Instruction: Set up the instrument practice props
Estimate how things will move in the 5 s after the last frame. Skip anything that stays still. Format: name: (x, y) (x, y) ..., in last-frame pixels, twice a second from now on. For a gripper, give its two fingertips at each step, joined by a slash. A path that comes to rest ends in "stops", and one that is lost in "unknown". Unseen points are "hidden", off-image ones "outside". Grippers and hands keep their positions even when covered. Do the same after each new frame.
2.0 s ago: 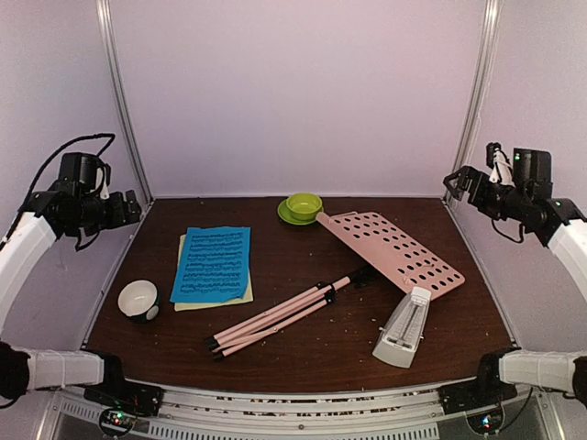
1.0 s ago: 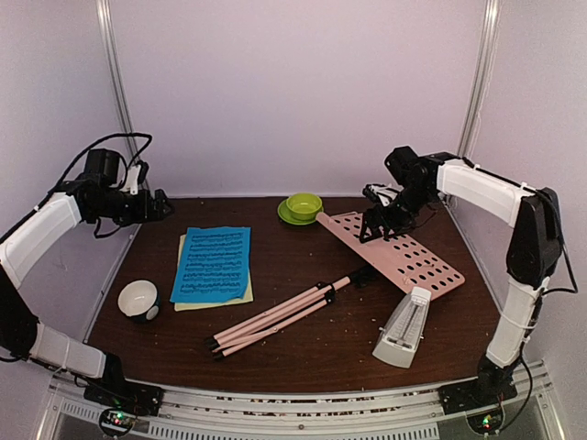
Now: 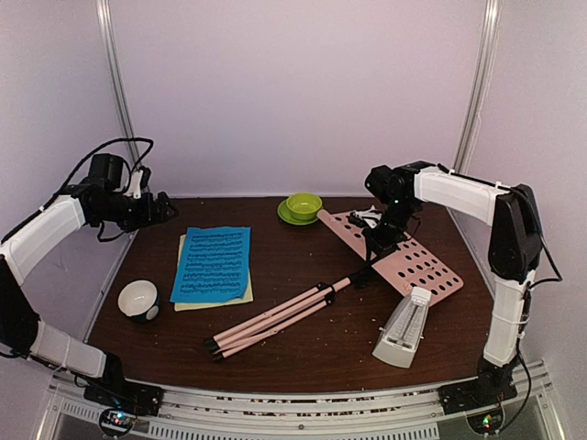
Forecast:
pink music stand: (350, 277) (359, 261) (365, 211) (368, 176) (361, 143) (354, 125) (355, 121) (363, 121) (362, 128) (359, 137) (350, 144)
robot's left gripper: (151, 221)/(178, 213) (152, 221)/(179, 213) (153, 218)/(181, 211) (181, 227)/(209, 228) (250, 246)/(274, 261) (283, 230)/(302, 242) (283, 218)/(302, 231) (301, 224)/(306, 230) (303, 221)/(307, 227) (305, 232)/(308, 237) (293, 236)/(301, 252)
robot's right gripper: (369, 263)/(370, 263) (371, 242)/(371, 242) (372, 200)/(373, 200) (382, 165)/(383, 165) (368, 144)/(368, 143) (360, 132)/(360, 131) (361, 125)/(361, 125) (371, 124)/(371, 123) (372, 124)/(372, 124) (358, 126)/(358, 125) (340, 140)/(340, 139)

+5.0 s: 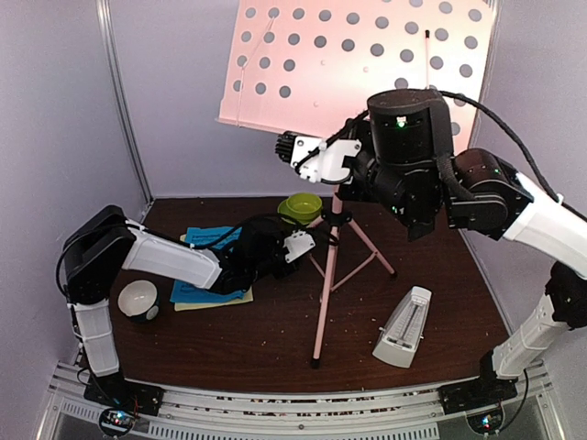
robot's left gripper: (293, 236)/(301, 252) (276, 227)/(295, 261) (258, 227)/(283, 258) (223, 236)/(256, 257) (203, 271)/(232, 285) (216, 296)/(231, 311) (232, 292)/(240, 303) (234, 289)/(238, 295) (237, 284)/(238, 284) (225, 284)/(237, 296) (231, 285)/(240, 298)
robot's right gripper: (340, 140)/(340, 139) (337, 144)/(338, 141) (340, 150)/(370, 104) (366, 134)/(412, 83) (370, 133)/(408, 87) (348, 218)/(380, 171) (364, 221)/(394, 185) (340, 260)/(372, 220) (333, 313)/(366, 276) (338, 307)/(370, 279) (344, 301)/(374, 278)

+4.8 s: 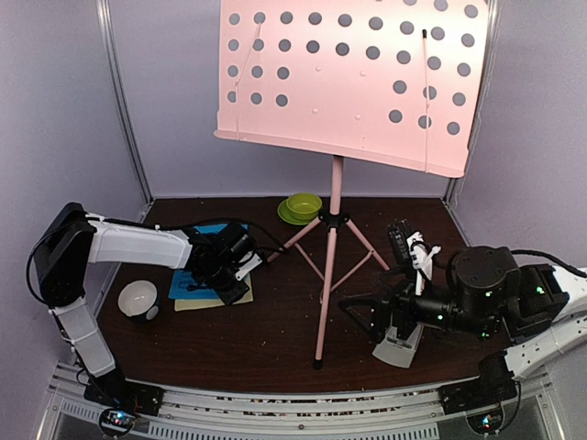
blue sheet music: (210, 262) (209, 261) (212, 262) (231, 292) (254, 322) (294, 342) (313, 337) (320, 303) (325, 306) (332, 324) (331, 329)
robot's left gripper: (230, 285)/(240, 297) (228, 289)/(234, 298) (231, 285)/(231, 285) (242, 316)/(243, 316) (275, 332)/(275, 332) (323, 361)/(323, 361) (341, 357)/(341, 358) (269, 320)/(285, 353) (228, 304)/(245, 329) (239, 306)/(248, 330) (242, 314)/(240, 343)
robot's right gripper: (341, 304)/(372, 279) (345, 300)/(377, 277) (338, 307)/(368, 290) (327, 307)/(355, 298) (330, 291)/(359, 300) (313, 312)/(342, 324) (317, 329)/(327, 332) (326, 294)/(327, 294) (350, 289)/(350, 288) (341, 296)/(340, 294) (341, 294)/(340, 292)

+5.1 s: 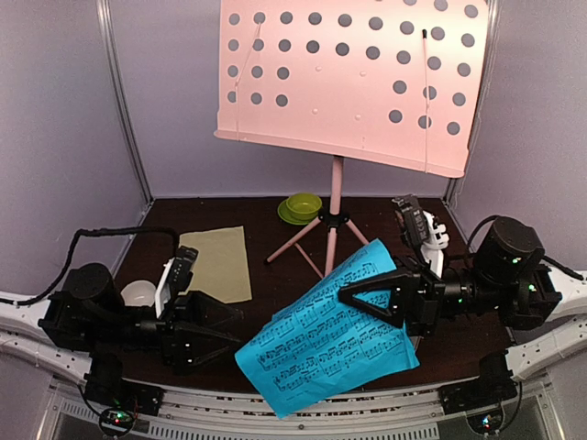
blue sheet music: (330, 330) (327, 304) (312, 299) (302, 268) (295, 227) (327, 216) (368, 130) (396, 62) (381, 61) (358, 63) (335, 64)
robot's left gripper: (242, 314)/(239, 344) (236, 325)/(229, 345) (256, 285)/(253, 294) (239, 224)/(229, 225) (231, 199)/(231, 199) (265, 210)/(265, 211) (260, 154)/(262, 166) (211, 53)/(238, 67) (224, 50)/(255, 65) (231, 55)/(257, 66) (252, 67)/(261, 71)
robot's right gripper: (341, 294)/(340, 292) (349, 262)/(348, 260) (321, 264)/(321, 262) (333, 260)/(332, 257) (369, 265)/(357, 245) (360, 217)/(362, 211) (390, 167)/(390, 167) (447, 25)/(447, 25) (435, 23)/(435, 23) (400, 20)/(401, 20) (379, 29)/(379, 29)

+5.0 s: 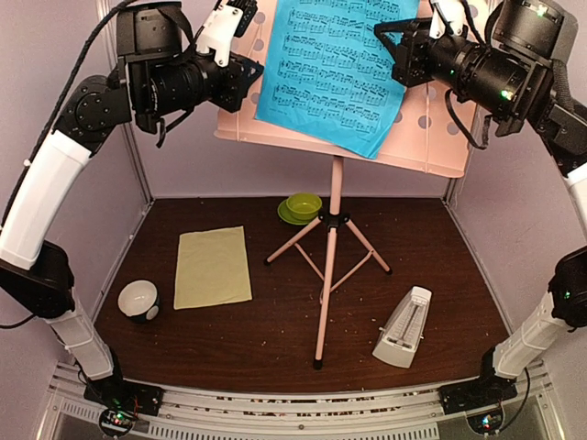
blue sheet music: (336, 64) (330, 66) (303, 65) (283, 61) (277, 65) (274, 67) (275, 66) (276, 66) (275, 67) (271, 66) (266, 65)
robot's left gripper: (252, 67)/(262, 71) (247, 67)/(249, 68) (255, 66)/(256, 67) (255, 66)/(257, 67) (255, 66)/(257, 66) (249, 62)/(266, 70) (224, 50)/(267, 68) (152, 73)/(192, 79) (139, 207)/(174, 201) (173, 251)/(204, 244) (192, 243)/(216, 237)
robot's right gripper: (379, 28)/(380, 28) (375, 29)/(375, 28) (336, 33)/(336, 33) (315, 24)/(316, 24) (288, 34)/(315, 21) (295, 20)/(350, 2) (321, 1)/outside (369, 25)/(416, 26) (415, 85)/(450, 91) (413, 180)/(439, 179) (382, 251)/(414, 234)

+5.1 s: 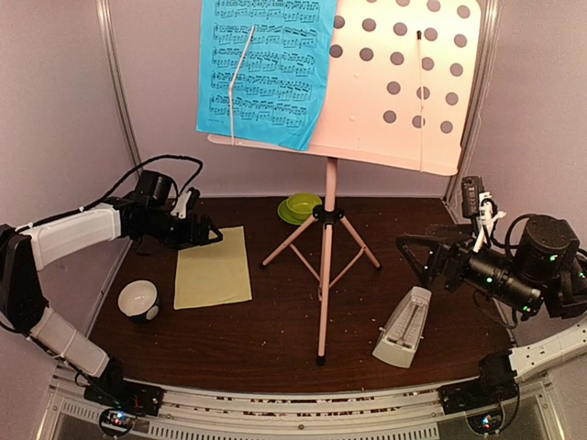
pink music stand: (339, 149) (339, 149) (339, 149) (339, 149) (339, 149) (339, 149) (340, 147) (339, 141) (339, 133) stops
blue sheet music: (265, 65) (265, 65) (265, 65) (265, 65) (265, 65) (265, 65) (267, 64) (271, 60) (275, 56) stops
robot's left gripper: (200, 243)/(222, 239) (249, 264)/(265, 263) (266, 259)/(279, 256) (268, 261)/(280, 257) (268, 262)/(279, 259) (268, 269)/(278, 267) (266, 270)/(275, 266) (265, 260)/(274, 257) (271, 248)/(279, 244) (251, 237)/(263, 232) (219, 267)/(234, 263)
robot's right gripper: (394, 243)/(424, 232) (340, 288)/(375, 279) (352, 272)/(382, 274) (386, 225)/(413, 232) (386, 272)/(401, 274) (369, 279)/(381, 280) (366, 274)/(375, 276) (365, 264)/(374, 266) (366, 251)/(375, 253) (372, 233)/(383, 235) (388, 220)/(403, 223)

